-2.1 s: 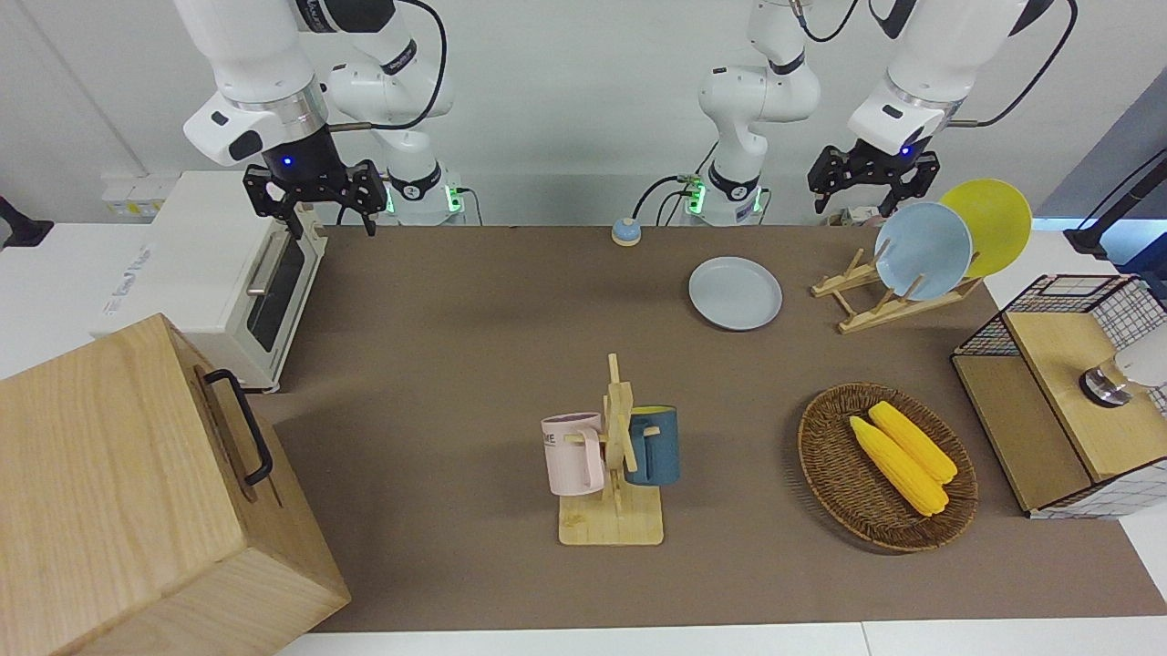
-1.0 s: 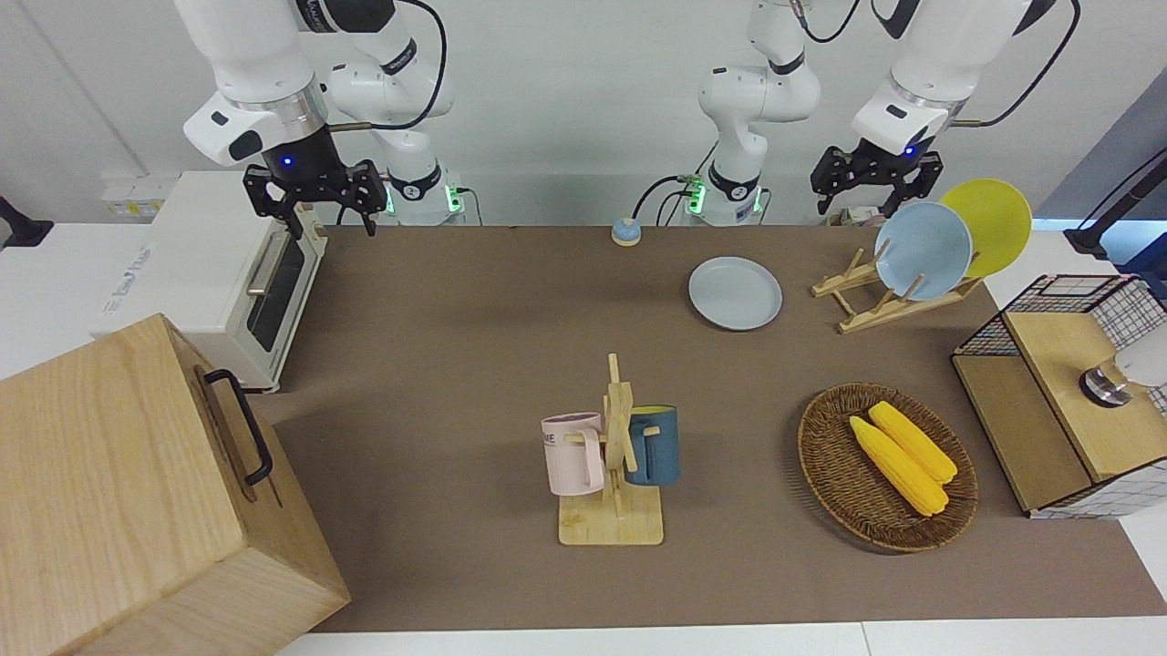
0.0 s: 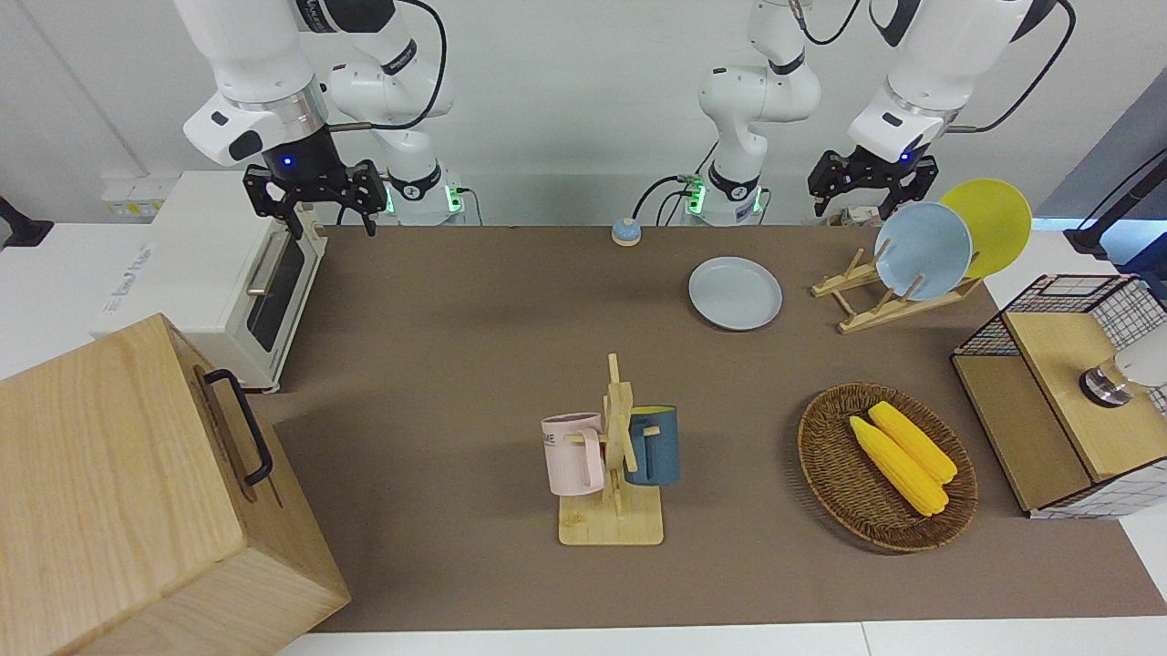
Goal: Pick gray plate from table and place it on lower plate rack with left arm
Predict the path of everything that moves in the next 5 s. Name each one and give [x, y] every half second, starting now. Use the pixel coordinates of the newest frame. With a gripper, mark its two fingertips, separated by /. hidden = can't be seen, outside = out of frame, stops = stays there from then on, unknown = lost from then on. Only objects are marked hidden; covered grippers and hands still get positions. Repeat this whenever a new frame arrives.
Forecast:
robot's left gripper: [821, 212]/[880, 215] [811, 219]/[869, 222] [797, 241]/[852, 244] [784, 260]/[835, 263] [771, 274]/[819, 279] [759, 288]/[804, 295] [753, 297]/[798, 304] [749, 306]/[793, 313] [749, 307]/[790, 314] [767, 313]/[773, 314] [770, 312]/[771, 312]

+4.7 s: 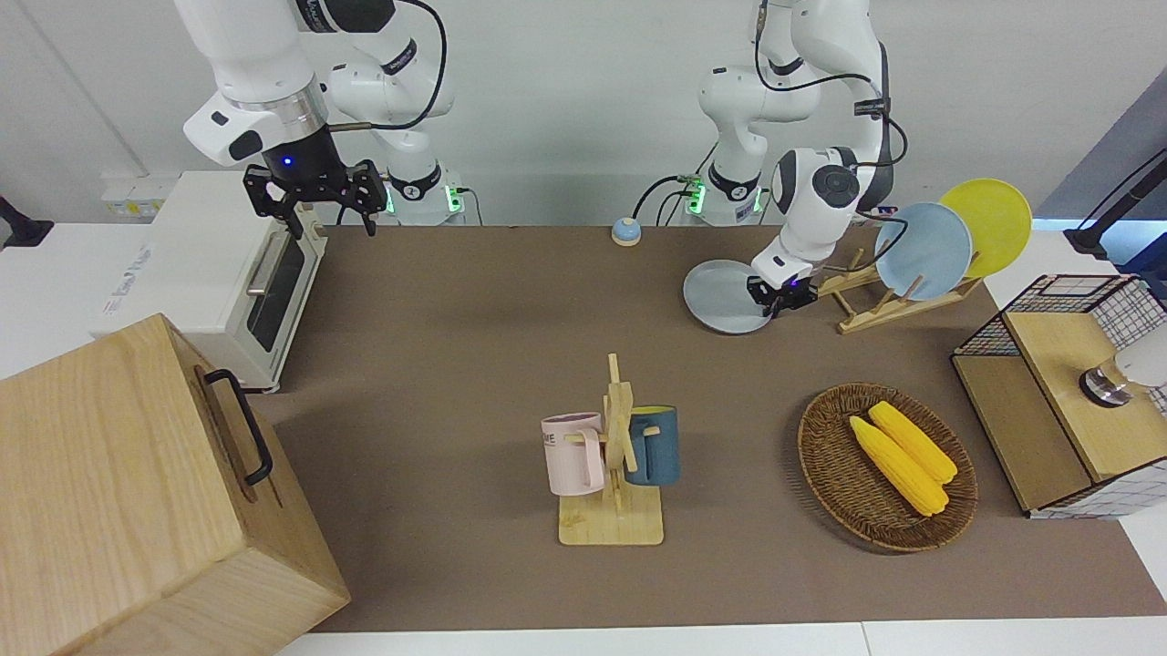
gray plate: [728, 297] [728, 302] [740, 301] [767, 277] [794, 254] [820, 230] [845, 217] [865, 216] [878, 226] [886, 243] [895, 259]
robot's left gripper: [767, 313]/[773, 314] [771, 312]/[772, 312] [785, 305]/[786, 306] [808, 284]/[809, 284] [849, 249]/[849, 249] [873, 228]/[874, 229] [906, 204]/[907, 204] [919, 185]/[920, 185] [923, 191]/[924, 191] [930, 215]/[931, 215] [937, 219]/[938, 219]

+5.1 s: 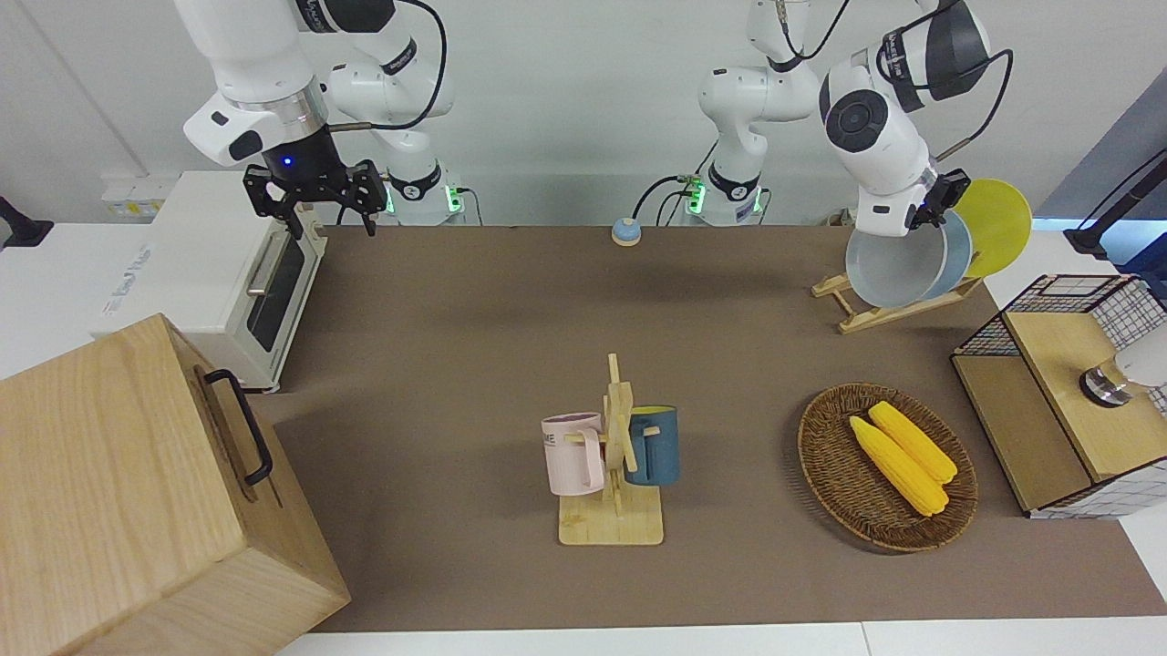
gray plate: [897, 261] [893, 270] [886, 275] [877, 275] stops
robot's left gripper: [939, 220]/[940, 219] [930, 234]/[931, 233] [922, 235]/[922, 235] [910, 235]/[910, 235] [906, 237]/[907, 236] [901, 242]/[902, 241] [884, 253]/[917, 227] [879, 257]/[921, 224] [866, 260]/[913, 225] [825, 256]/[878, 230] [806, 239]/[865, 231]

